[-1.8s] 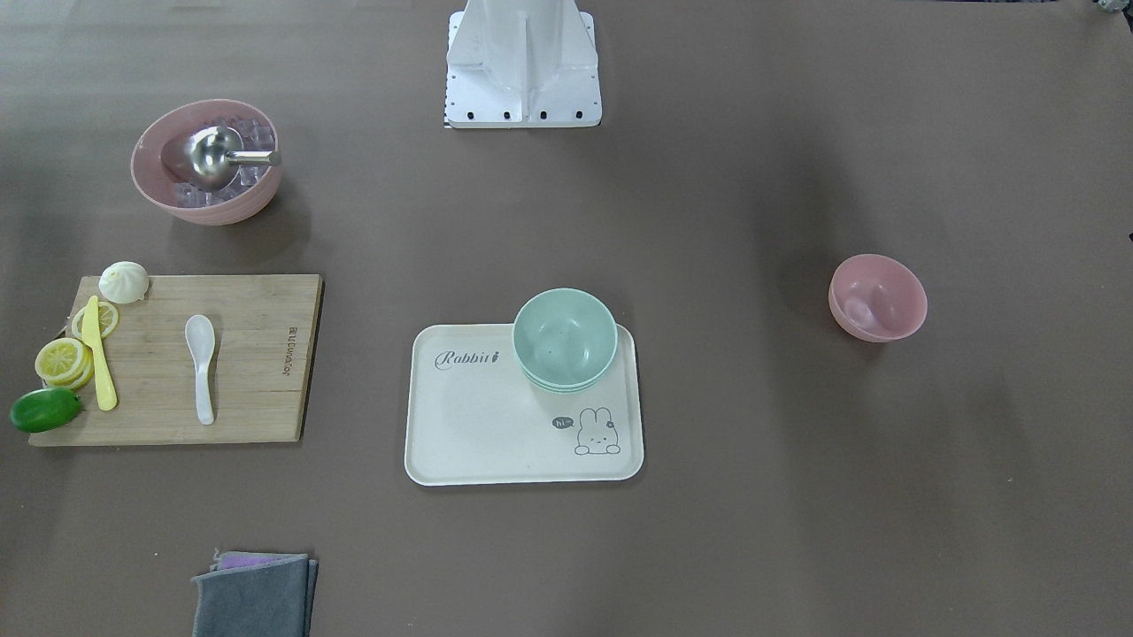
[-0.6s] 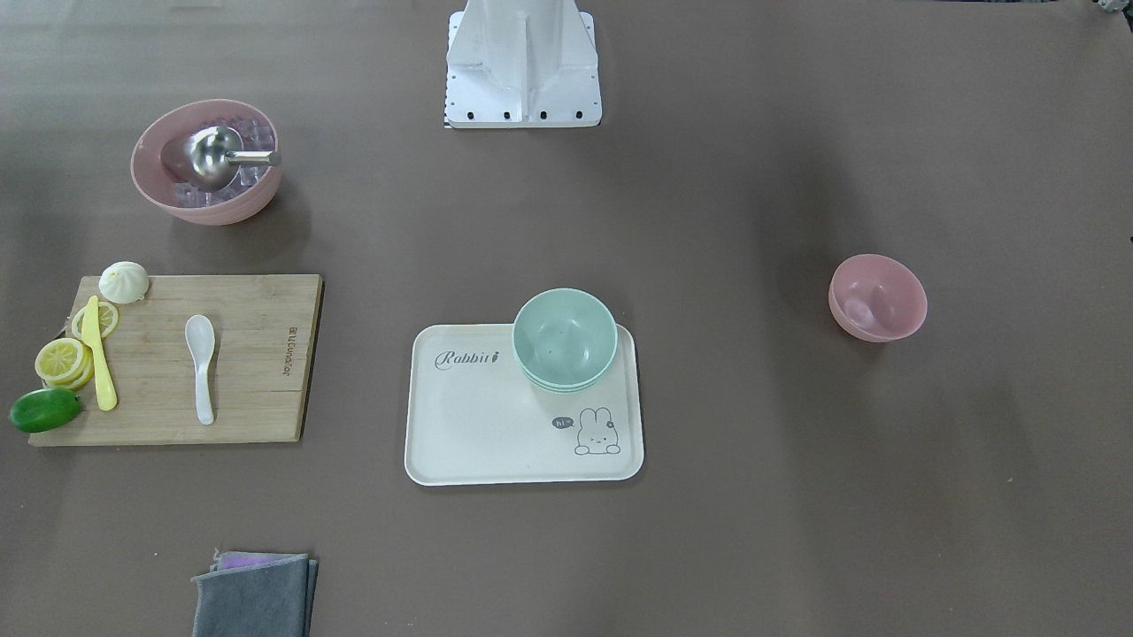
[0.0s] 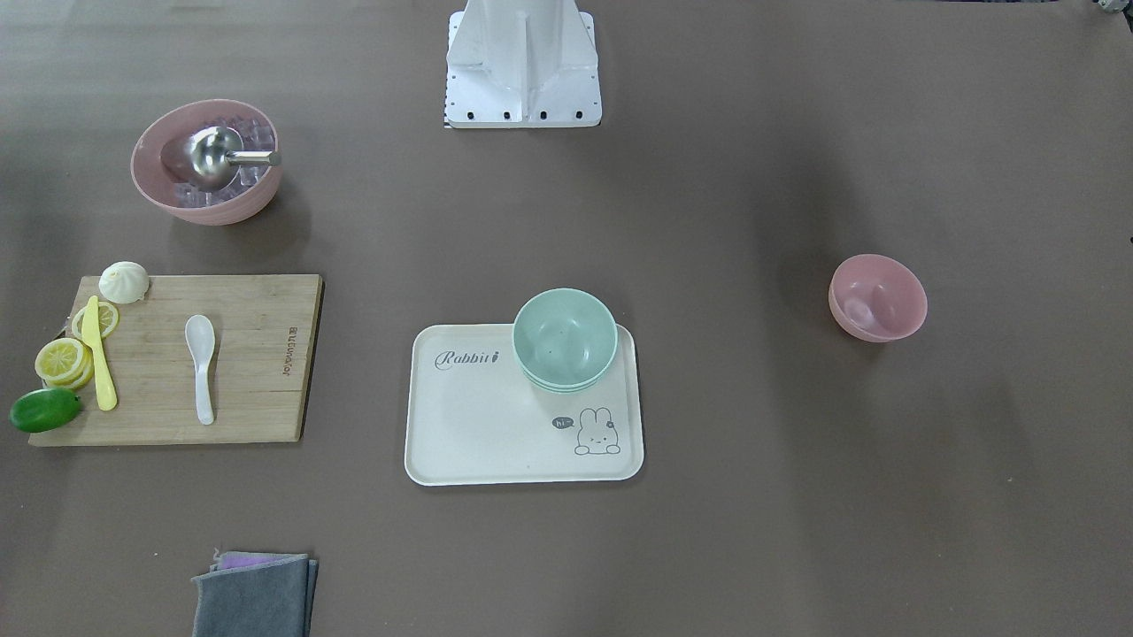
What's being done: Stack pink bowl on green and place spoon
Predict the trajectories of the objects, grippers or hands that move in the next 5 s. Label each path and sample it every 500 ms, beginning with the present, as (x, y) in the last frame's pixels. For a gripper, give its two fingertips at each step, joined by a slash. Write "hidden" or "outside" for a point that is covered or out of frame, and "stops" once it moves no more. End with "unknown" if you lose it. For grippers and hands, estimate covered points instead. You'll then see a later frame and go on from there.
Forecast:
robot's left gripper: outside outside outside outside outside outside outside outside outside/(1093, 274) (1086, 307)/(1020, 294) (992, 323)/(935, 313)

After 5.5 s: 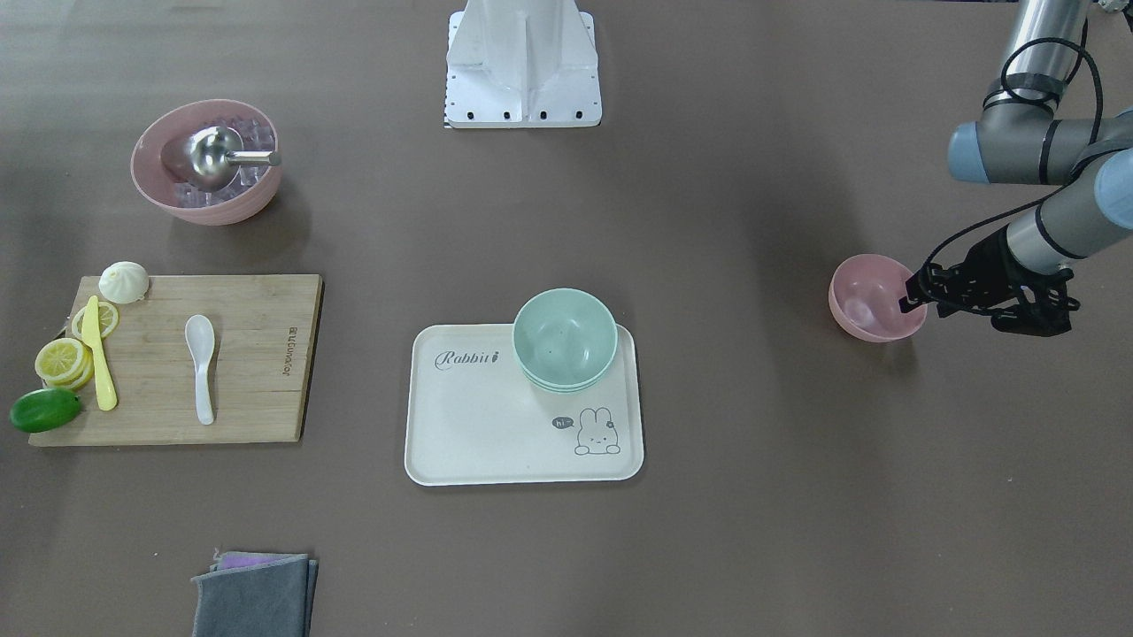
small pink bowl: (878, 297) (877, 293) (875, 289) (862, 295) (839, 312) (815, 328) (773, 337) (713, 339) (696, 340) stops
robot's left gripper: (947, 313)/(898, 306) (922, 310)/(908, 308) (912, 301)/(910, 301) (903, 299)/(901, 299) (872, 317)/(870, 317) (842, 332)/(840, 333) (793, 333)/(791, 334) (749, 329)/(747, 330) (737, 328)/(735, 329) stops
robot's right gripper: outside outside outside outside outside outside (52, 335)/outside (197, 340)/(126, 352) (234, 359)/(167, 372) (242, 371)/(182, 385) (240, 378)/(190, 390)

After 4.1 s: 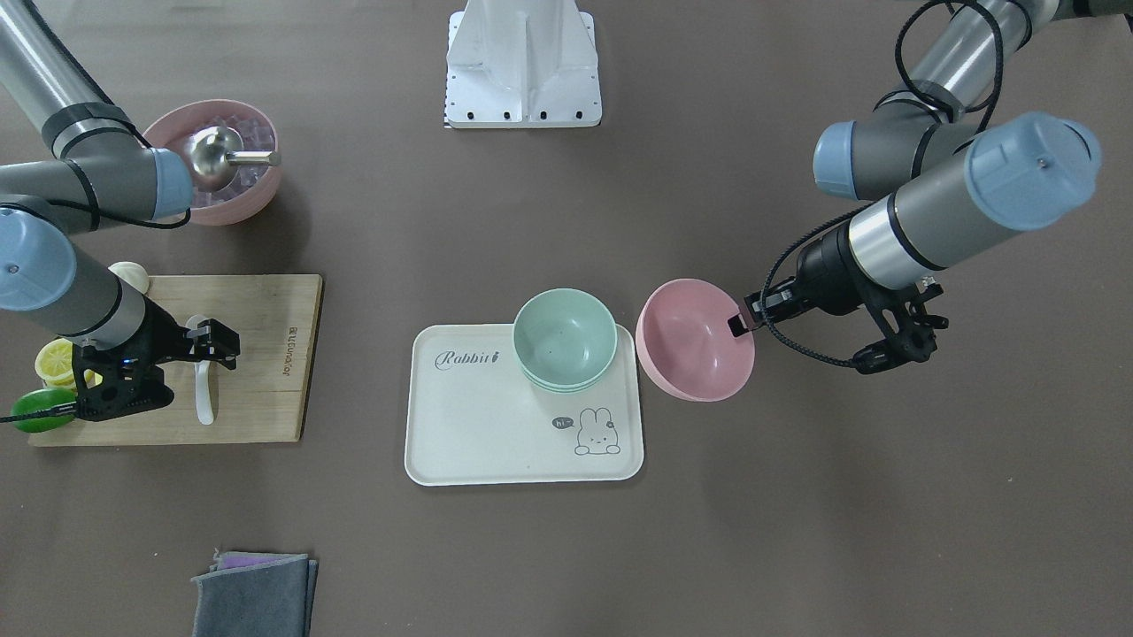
small pink bowl: (694, 340) (691, 340) (689, 341) (678, 340) (644, 332) (610, 325) (591, 320) (573, 314) (569, 320) (568, 327) (567, 330)
white spoon: (202, 363) (202, 363) (202, 363) (203, 364) (206, 369) (209, 373) (216, 376) (222, 378) (226, 379) stops
robot's left gripper: (735, 328)/(733, 329) (732, 329)/(729, 329) (731, 329)/(729, 330) (726, 330)/(724, 330) (716, 328)/(714, 329) (655, 319)/(653, 320) (625, 310)/(622, 310) (614, 306)/(611, 306) (610, 314)/(607, 314) (612, 321)/(609, 321) (617, 321)/(608, 322)
robot's right gripper: (237, 364)/(170, 378) (243, 373)/(185, 387) (237, 380)/(193, 390) (219, 384)/(207, 387) (217, 390)/(204, 393) (227, 397)/(215, 400) (240, 402)/(227, 404) stops

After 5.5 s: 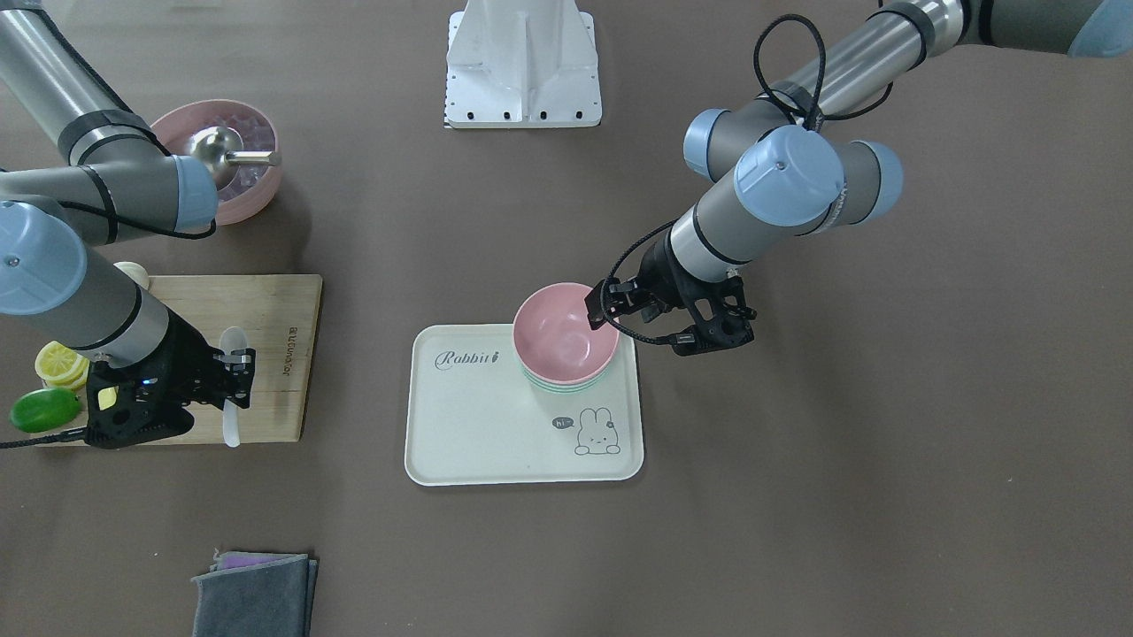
white spoon: (232, 380) (341, 352) (451, 323) (514, 319) (536, 338) (556, 356) stops
robot's left gripper: (653, 318)/(596, 325) (767, 319)/(712, 323) (927, 336)/(873, 334) (954, 331)/(900, 328) (954, 332)/(900, 328) (953, 333)/(899, 329) (986, 347)/(928, 342) (1121, 338)/(1050, 332) outside/(1130, 289) outside outside
robot's right gripper: (258, 400)/(246, 403) (328, 349)/(315, 351) (469, 317)/(456, 318) (549, 357)/(537, 358) (564, 364)/(551, 366) (583, 357)/(531, 363) (550, 355)/(482, 362) (309, 380)/(229, 390) (27, 350)/outside outside outside

